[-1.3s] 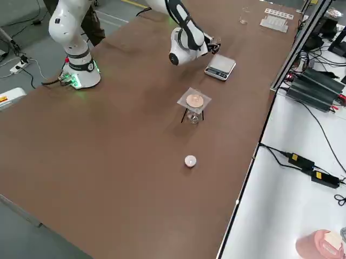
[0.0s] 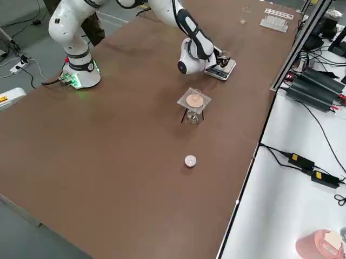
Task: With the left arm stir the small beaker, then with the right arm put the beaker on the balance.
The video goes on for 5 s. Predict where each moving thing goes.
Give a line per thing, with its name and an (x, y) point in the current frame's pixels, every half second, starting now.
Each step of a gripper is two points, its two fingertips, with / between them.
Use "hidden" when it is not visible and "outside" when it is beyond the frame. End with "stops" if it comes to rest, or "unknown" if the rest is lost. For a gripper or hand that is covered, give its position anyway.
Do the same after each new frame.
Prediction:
black robot gripper: (229, 60)/(222, 56) (229, 62)/(222, 58) (230, 63)/(222, 57) (231, 64)/(222, 56) (233, 62)/(223, 53) (236, 58)/(225, 51) (238, 55)/(227, 49) (237, 57)/(228, 52) (236, 59)/(228, 54) (232, 56)/(227, 53) (221, 50)/(223, 42)

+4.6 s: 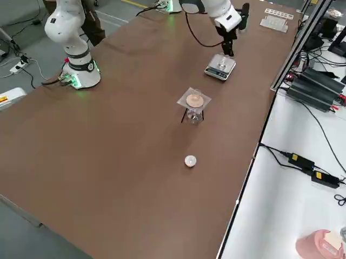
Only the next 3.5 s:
black robot gripper: (231, 56)/(227, 53) (219, 49)/(222, 39) (209, 49)/(217, 36) (197, 45)/(208, 31) (186, 39)/(198, 26) (178, 34)/(191, 22) (176, 31)/(189, 20) (175, 29)/(188, 18)

